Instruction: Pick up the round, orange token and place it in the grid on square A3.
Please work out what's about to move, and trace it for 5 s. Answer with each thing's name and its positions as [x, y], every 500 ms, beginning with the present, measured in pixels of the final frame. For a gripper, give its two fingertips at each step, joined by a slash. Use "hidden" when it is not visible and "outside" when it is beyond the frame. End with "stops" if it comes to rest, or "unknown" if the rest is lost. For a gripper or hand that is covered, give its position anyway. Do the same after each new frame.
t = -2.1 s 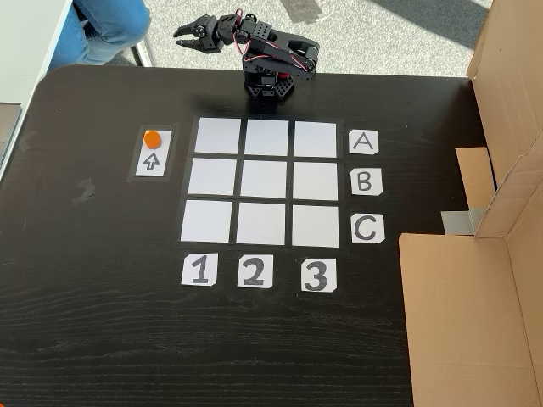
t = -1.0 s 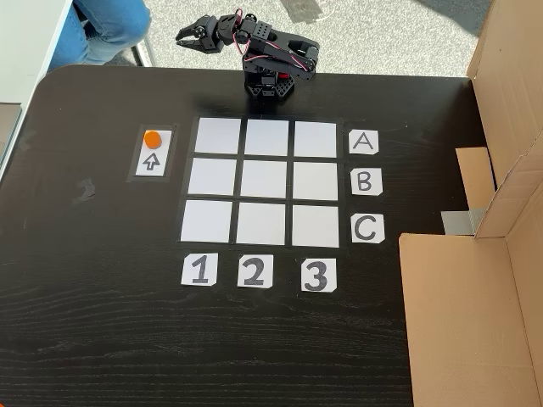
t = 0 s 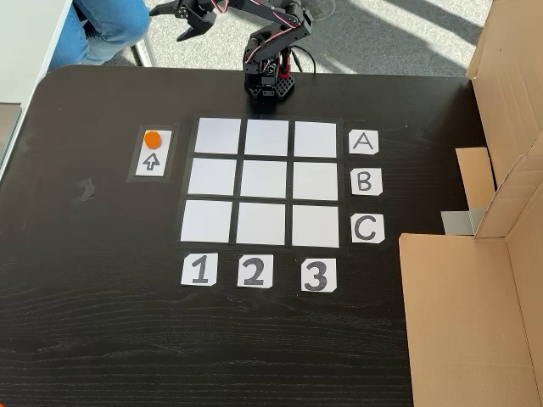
round orange token: [152, 139] [152, 139] [152, 139] [152, 139] [152, 139] [152, 139] [153, 138] [155, 137] [154, 135] [158, 125] [174, 104]
gripper: [177, 40]/[150, 20] [160, 40]/[113, 27] [148, 58]/[98, 59] [156, 91]/[111, 108] [162, 110]/[121, 134] [166, 123]/[128, 151] [162, 127]/[122, 153] [163, 131]/[127, 154] [160, 136]/[151, 142] [154, 129]/[146, 134] [173, 105]/[172, 112]

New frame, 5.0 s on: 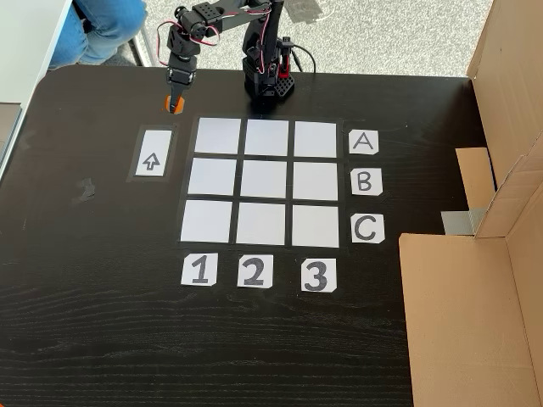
round orange token: [174, 104] [235, 109] [266, 114] [297, 120] [309, 125] [310, 129] [311, 133] stops
gripper: [173, 105]/[172, 112] [231, 112]/[239, 117] [284, 118]/[296, 119] [300, 124]/[311, 125] [302, 131]/[313, 132] [304, 137]/[315, 139] [302, 131]/[347, 138] [282, 128]/[328, 142] [193, 101]/[193, 97] [155, 21]/[155, 21] [174, 47]/[174, 47]

